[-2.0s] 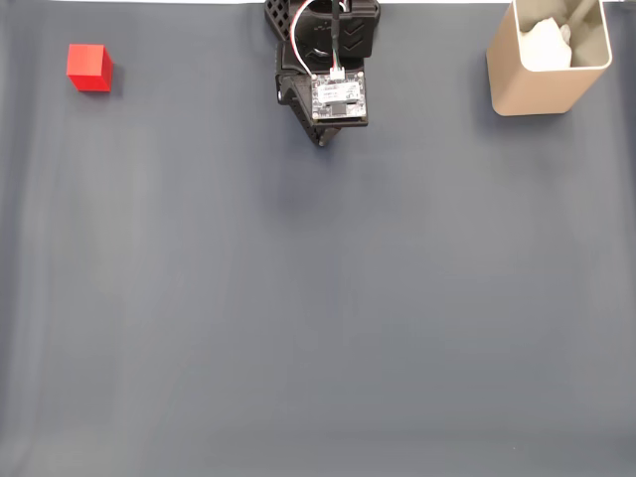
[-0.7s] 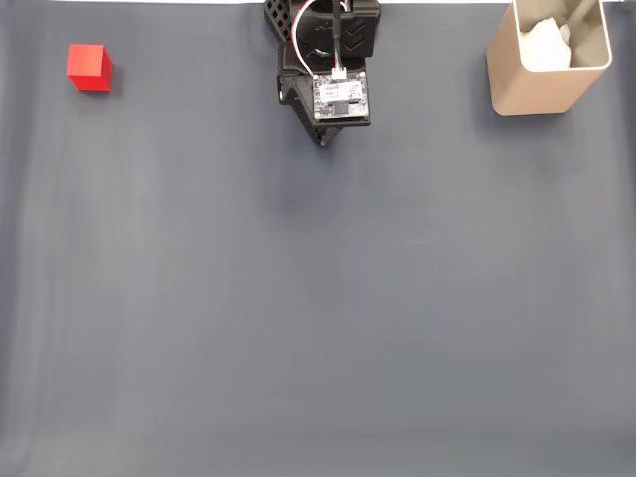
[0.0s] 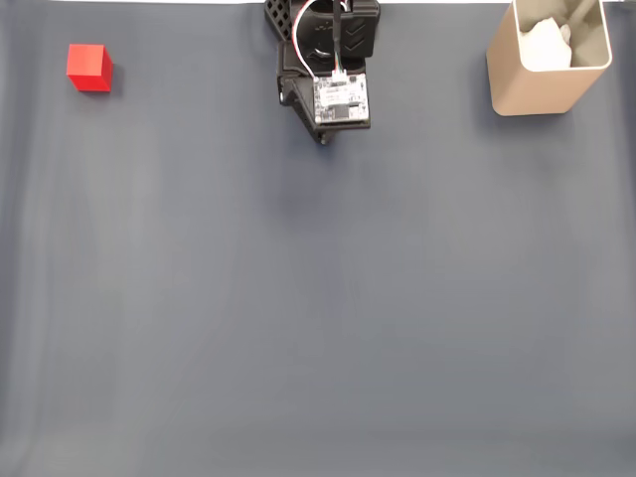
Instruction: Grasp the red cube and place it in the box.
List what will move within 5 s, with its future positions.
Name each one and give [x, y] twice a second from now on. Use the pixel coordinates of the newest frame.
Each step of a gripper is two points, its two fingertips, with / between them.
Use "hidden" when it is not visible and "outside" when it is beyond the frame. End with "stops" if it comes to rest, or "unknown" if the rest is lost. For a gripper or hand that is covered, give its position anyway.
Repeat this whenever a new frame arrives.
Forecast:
black robot gripper: [320, 143]/[325, 143] [315, 167]/[321, 168] [306, 176]/[314, 177] [257, 170]/[265, 171] [202, 137]/[208, 139] [147, 105]/[151, 107] [125, 85]/[128, 89] [100, 50]/[101, 54] [99, 36]/[100, 46] [105, 31]/[106, 61] [108, 34]/[109, 88]

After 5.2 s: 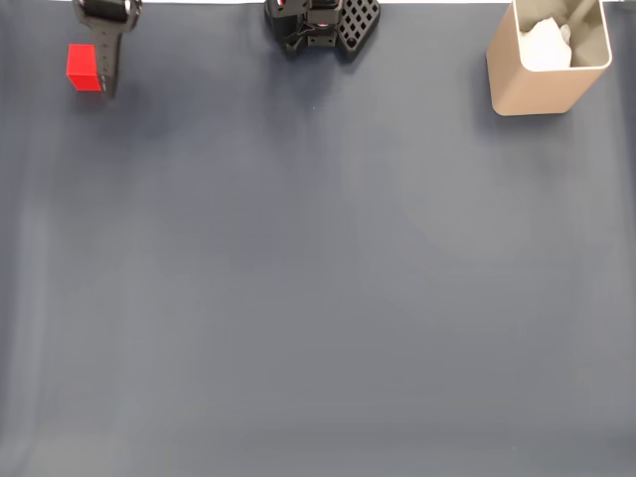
black robot gripper: [109, 35]/[110, 98] [105, 42]/[100, 108] [101, 48]/[90, 118] [96, 44]/[81, 112] [90, 48]/[71, 113] [84, 54]/[61, 118] [79, 53]/[54, 116] [78, 52]/[54, 112] [83, 53]/[68, 107] [96, 54]/[87, 99] [99, 55]/[89, 99]

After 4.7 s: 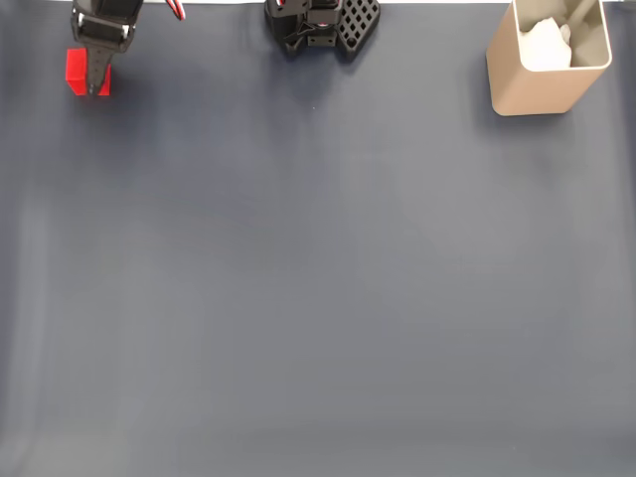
red cube: [88, 73] [88, 73] [89, 77] [88, 80] [85, 80] [84, 80] [86, 82] [104, 118] [155, 170] [229, 209] [344, 214]
black robot gripper: [101, 54]/[93, 95] [97, 57]/[86, 101] [101, 63]/[91, 110] [98, 66]/[86, 114] [97, 66]/[86, 105] [97, 66]/[88, 103] [98, 69]/[91, 104] [107, 102]/[116, 139] [146, 151]/[177, 188] [211, 191]/[259, 222] [321, 203]/[373, 217]

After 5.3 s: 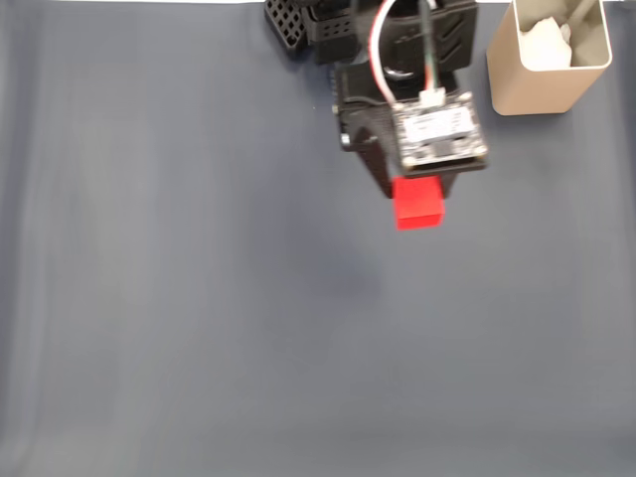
red cube: [418, 202] [504, 152] [559, 77] [569, 45] [579, 14] [580, 14] [578, 17] [561, 30] [533, 49] [536, 51] [539, 53]
black robot gripper: [392, 197]/[444, 197] [475, 157]/[523, 135] [537, 89]/[570, 51] [553, 58]/[576, 27] [568, 27]/[582, 3] [569, 28]/[582, 3] [567, 31]/[580, 6] [574, 34]/[590, 4] [584, 35]/[605, 0] [585, 35]/[600, 10] [586, 35]/[595, 21]

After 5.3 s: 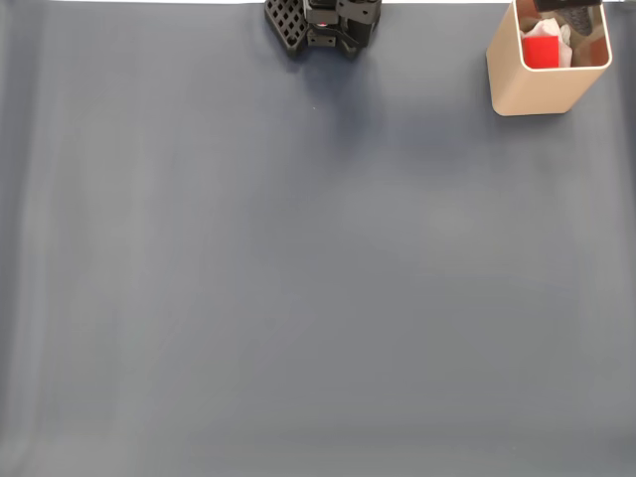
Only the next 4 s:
black robot gripper: [586, 35]/[591, 27] [560, 80]/[566, 75] [504, 145]/[511, 140] [412, 187]/[421, 183] [339, 194]/[347, 193] [318, 178]/[325, 179] [317, 171]/[324, 172] [320, 159]/[326, 160] [324, 147]/[329, 148]

